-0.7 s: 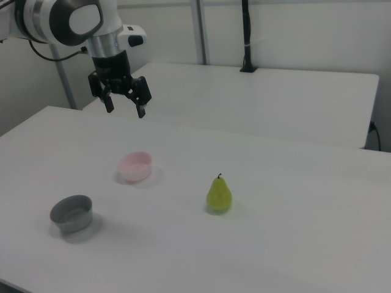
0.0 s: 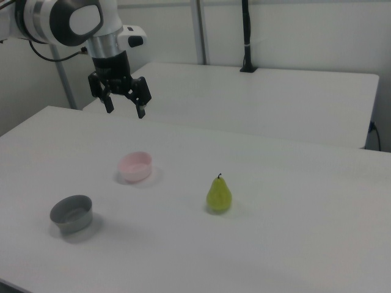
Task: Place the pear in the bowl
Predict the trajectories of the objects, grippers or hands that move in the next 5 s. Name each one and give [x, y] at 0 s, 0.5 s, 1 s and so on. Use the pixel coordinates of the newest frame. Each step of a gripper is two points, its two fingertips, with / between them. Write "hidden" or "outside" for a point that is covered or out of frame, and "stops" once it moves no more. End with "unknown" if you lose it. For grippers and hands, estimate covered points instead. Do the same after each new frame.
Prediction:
green pear: [219, 195] [219, 195] [219, 195] [219, 195] [219, 195] [219, 195] [218, 195] [218, 195] [218, 194] [203, 179] [179, 155]
gripper: [142, 117]/[113, 112] [142, 117]/[113, 112] [144, 117]/[114, 115] [171, 122]/[137, 125] [213, 147]/[178, 149] [230, 168]/[198, 169] [234, 183]/[204, 183] [234, 190]/[206, 191] [230, 194]/[210, 194] [217, 176]/[196, 176] [196, 150]/[174, 150]

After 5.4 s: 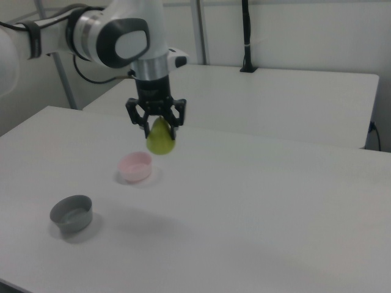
green pear: [161, 137] [143, 130] [126, 124] [129, 132] [131, 142] [134, 150] [136, 154] [139, 158] stops
gripper: [173, 138]/[150, 137] [147, 130]/[125, 128] [138, 124]/[117, 123] [138, 131]/[120, 130] [140, 144]/[124, 142] [143, 153]/[126, 151] [143, 156]/[126, 155] [147, 156]/[124, 155] [147, 142]/[122, 141] [148, 125]/[121, 122] [149, 119]/[121, 113]

